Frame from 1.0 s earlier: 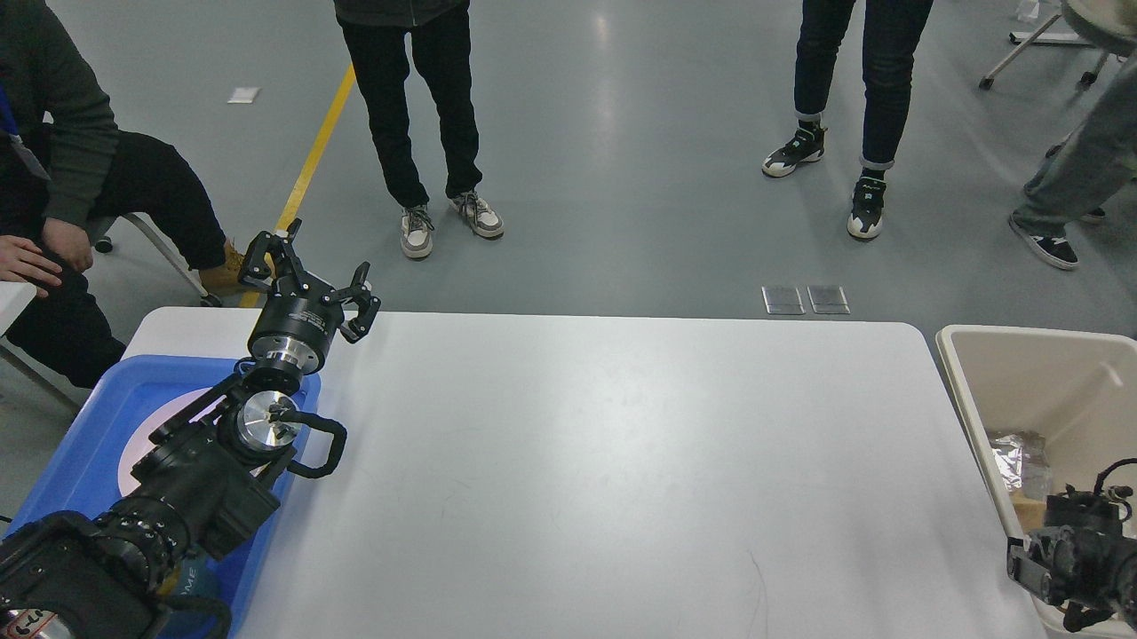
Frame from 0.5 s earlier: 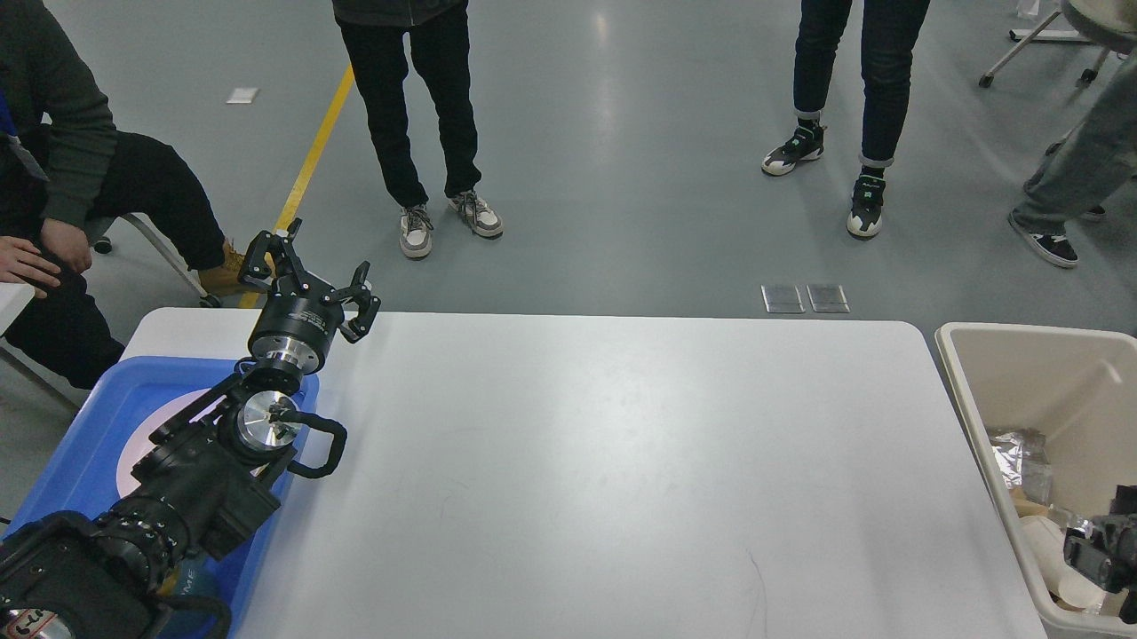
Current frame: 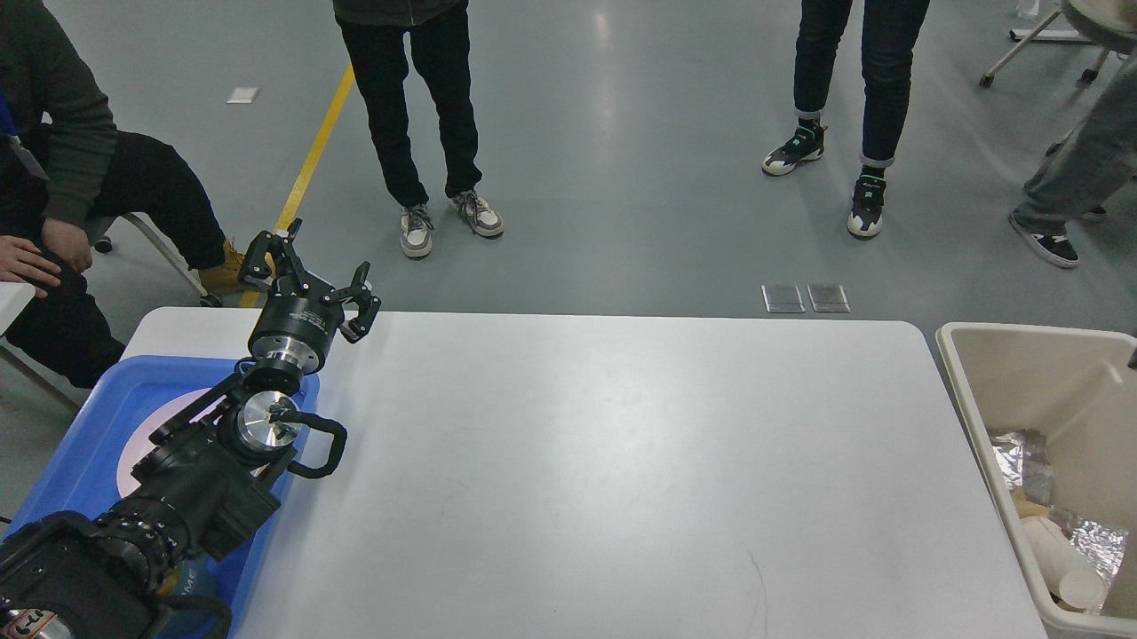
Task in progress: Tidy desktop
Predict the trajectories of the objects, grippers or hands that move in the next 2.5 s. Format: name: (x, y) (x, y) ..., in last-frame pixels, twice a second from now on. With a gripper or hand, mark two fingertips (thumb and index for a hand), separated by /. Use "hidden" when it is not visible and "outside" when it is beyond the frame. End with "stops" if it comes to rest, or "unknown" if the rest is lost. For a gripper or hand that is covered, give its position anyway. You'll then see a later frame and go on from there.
human hand on the right: (71, 264)/(82, 272) (73, 264)/(83, 272) (82, 270)/(91, 280) (96, 254)/(110, 265) (94, 242)/(107, 254) (91, 243)/(105, 254)
robot's right gripper: outside (1007, 136)/(1065, 201) (809, 89)/(840, 164) (734, 156)/(743, 232) (696, 168)/(670, 240) (727, 155)/(683, 216)

